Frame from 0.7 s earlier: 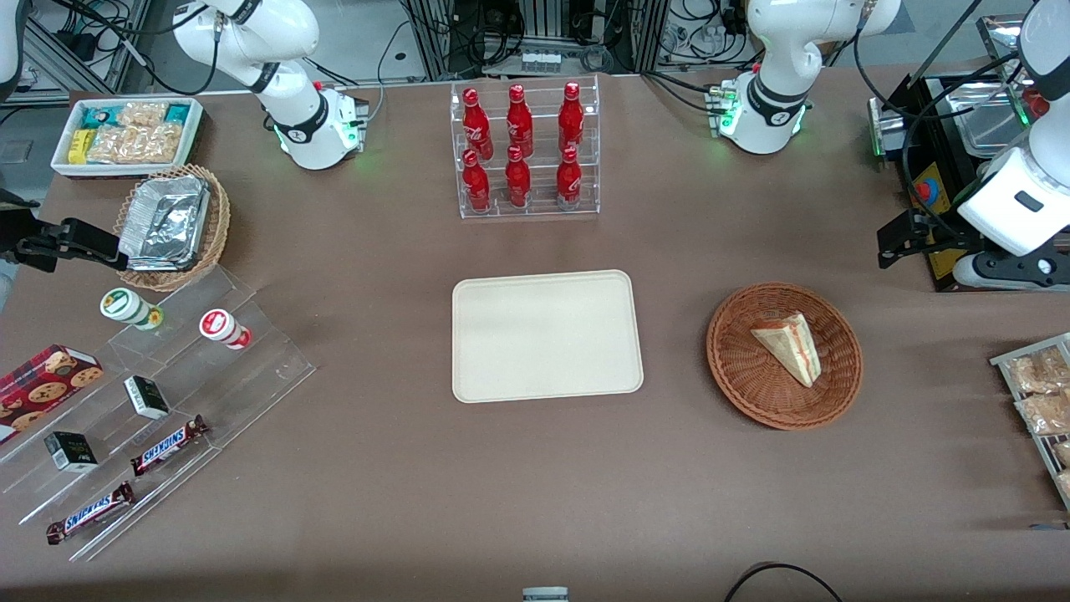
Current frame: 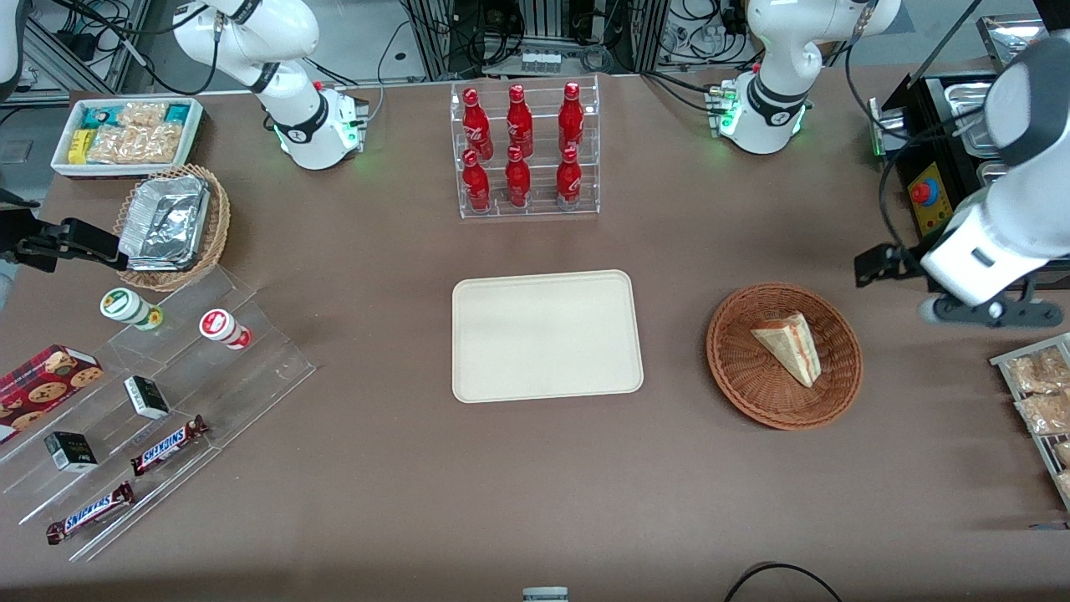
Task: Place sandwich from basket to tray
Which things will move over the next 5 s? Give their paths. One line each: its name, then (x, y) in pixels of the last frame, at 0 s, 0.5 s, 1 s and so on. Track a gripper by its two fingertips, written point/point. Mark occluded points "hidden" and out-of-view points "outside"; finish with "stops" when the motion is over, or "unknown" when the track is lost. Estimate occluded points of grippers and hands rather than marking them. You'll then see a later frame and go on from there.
triangular sandwich: (791, 346) (791, 346) (791, 346) (791, 346) (791, 346) (791, 346) (753, 342) (713, 337) (625, 331) (579, 329) (561, 327)
gripper: (861, 281)/(927, 284) (817, 330)/(871, 323) (797, 342)/(837, 320) (786, 340)/(824, 317) (778, 347)/(813, 324) (779, 346)/(802, 330) (787, 333)/(797, 328) (726, 319)/(735, 316) (609, 303)/(618, 302) (557, 300)/(565, 299) (542, 304)/(550, 304)

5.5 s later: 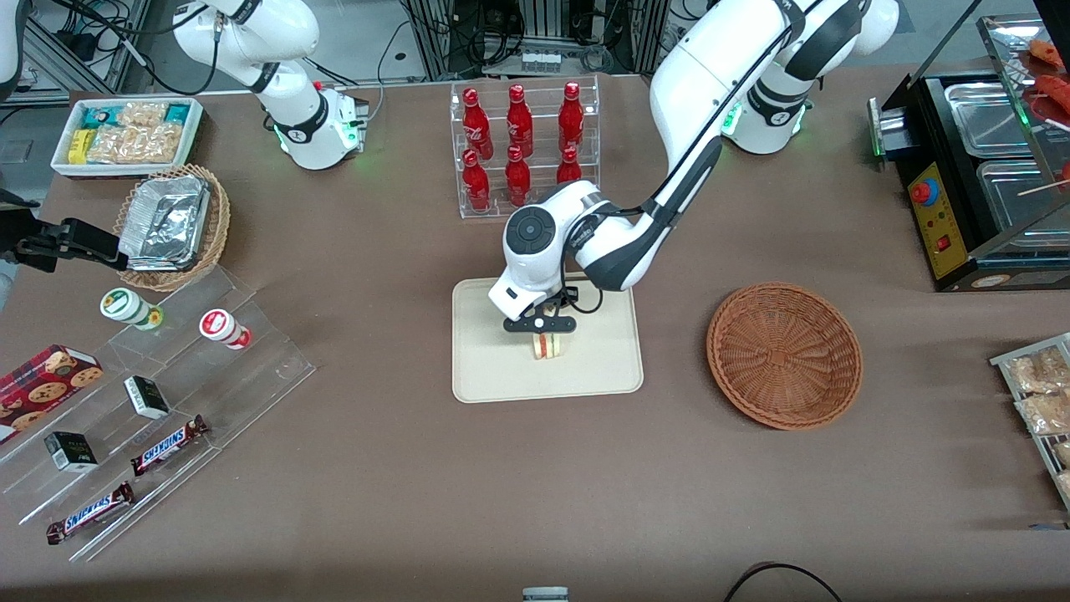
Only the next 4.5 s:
gripper: (541, 310)/(549, 310) (540, 313)/(553, 312) (533, 309)/(578, 300) (594, 306)/(644, 288) (710, 283)/(769, 268) (823, 261)/(888, 257) (870, 246)/(938, 243) (888, 240)/(958, 235) stops

